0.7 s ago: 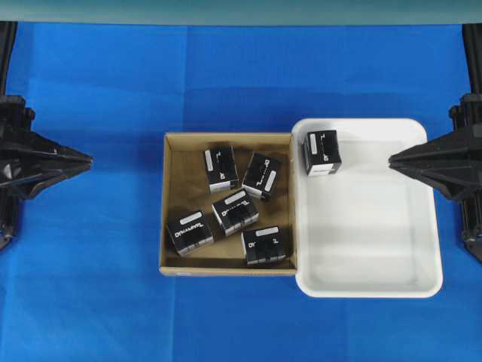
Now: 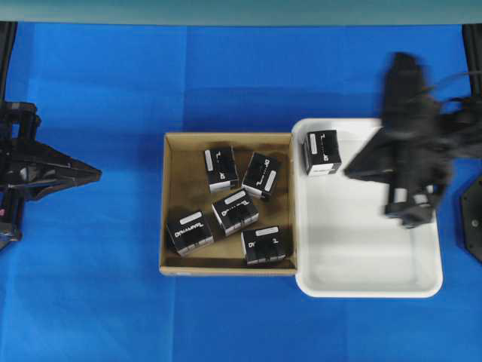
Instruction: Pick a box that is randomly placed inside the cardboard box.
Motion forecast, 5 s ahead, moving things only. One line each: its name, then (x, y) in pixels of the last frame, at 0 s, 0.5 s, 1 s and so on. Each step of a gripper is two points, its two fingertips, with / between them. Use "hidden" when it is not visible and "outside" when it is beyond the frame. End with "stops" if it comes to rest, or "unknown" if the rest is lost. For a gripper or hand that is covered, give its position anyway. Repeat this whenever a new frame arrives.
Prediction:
small black box with white label: (235, 212) (235, 212) (235, 212) (235, 212) (235, 212) (235, 212) (235, 213) (269, 182) (325, 140) (366, 141) (367, 151)
robot's left gripper: (105, 175)/(105, 175) (107, 176)/(107, 176) (108, 177)/(108, 177) (112, 178)/(112, 178) (113, 178)/(113, 178) (118, 180)/(118, 180) stops
robot's right gripper: (349, 178)/(349, 178) (289, 189)/(289, 189) (247, 197)/(245, 194) (245, 223)/(221, 175) (245, 230)/(220, 185) (245, 233)/(221, 189) (240, 226)/(224, 198) (242, 212)/(232, 180) (329, 153)/(325, 121) (367, 162)/(361, 132) (371, 168)/(366, 138)

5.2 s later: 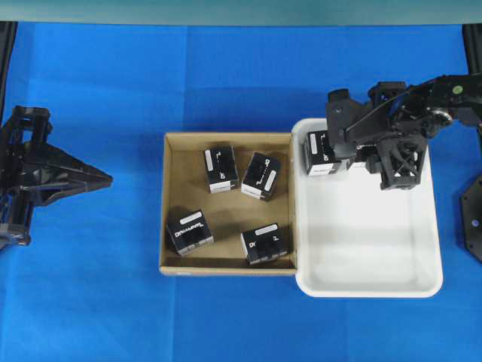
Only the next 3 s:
robot's left gripper: (117, 181)/(117, 181) (112, 182)/(112, 182) (105, 180)/(105, 180) (104, 181)/(104, 181) (102, 181)/(102, 181) (104, 183)/(104, 183) (93, 180)/(93, 180)
robot's right gripper: (369, 170)/(364, 141) (366, 171)/(362, 142) (357, 176)/(358, 129) (355, 156)/(367, 105) (366, 188)/(370, 129) (376, 202)/(372, 137) (404, 201)/(399, 137)

